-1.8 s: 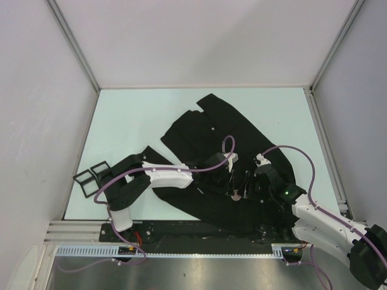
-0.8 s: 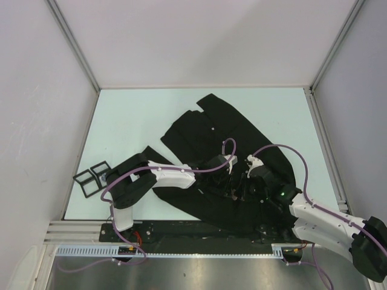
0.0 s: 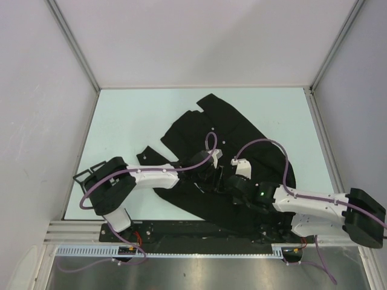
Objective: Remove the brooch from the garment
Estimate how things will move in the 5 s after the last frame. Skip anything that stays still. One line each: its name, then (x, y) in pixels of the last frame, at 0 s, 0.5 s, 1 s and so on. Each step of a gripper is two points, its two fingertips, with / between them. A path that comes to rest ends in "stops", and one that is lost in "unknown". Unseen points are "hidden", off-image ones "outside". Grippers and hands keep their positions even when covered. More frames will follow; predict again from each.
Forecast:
left gripper: (216, 191)/(221, 191) (210, 190)/(215, 190) (214, 189)/(221, 189) (225, 194)/(232, 195) (225, 194)/(232, 195) (225, 193)/(230, 194) stops
right gripper: (223, 190)/(227, 194) (217, 189)/(223, 195) (229, 194)/(232, 200) (243, 195)/(246, 198) (237, 196)/(240, 199) (236, 196)/(239, 200) (235, 196)/(237, 200) (234, 197)/(237, 201) stops

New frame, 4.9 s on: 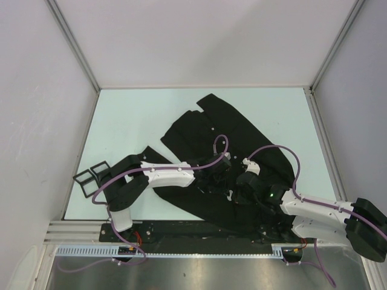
small round brooch: (229, 195) (229, 196) (230, 197) (230, 197) (224, 191) (212, 169) (208, 166) stops
left gripper: (226, 194)/(229, 193) (226, 194)/(229, 193) (227, 195)/(230, 194) (227, 195)/(230, 194) (222, 191)/(225, 189) (207, 173)/(209, 170) (203, 171)/(204, 167) stops
right gripper: (233, 199)/(236, 203) (233, 200)/(236, 204) (233, 199)/(236, 203) (239, 196)/(242, 201) (242, 193)/(246, 198) (225, 185)/(236, 193) (210, 180)/(222, 187) (205, 174)/(210, 178) (205, 173)/(208, 176) (205, 173)/(207, 175) (204, 170)/(206, 172)

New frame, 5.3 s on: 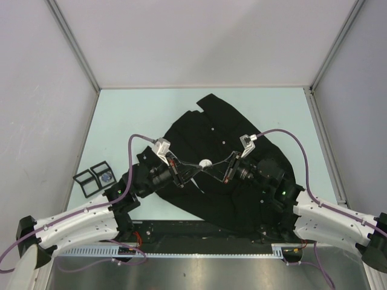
small round brooch: (206, 164) (197, 160) (192, 157) hidden hidden hidden hidden hidden hidden hidden hidden
left gripper: (201, 169)/(202, 166) (193, 165)/(194, 161) (166, 162)/(168, 158) (121, 170)/(124, 166) (95, 181)/(99, 178) (89, 181)/(94, 179) stops
right gripper: (203, 169)/(204, 171) (208, 166)/(219, 176) (213, 164)/(228, 177) (213, 163)/(227, 174) (210, 162)/(225, 173) (209, 162)/(225, 173) (211, 162)/(226, 173) (212, 162)/(227, 173) (212, 162)/(227, 173) (213, 162)/(228, 173) (211, 164)/(226, 176)

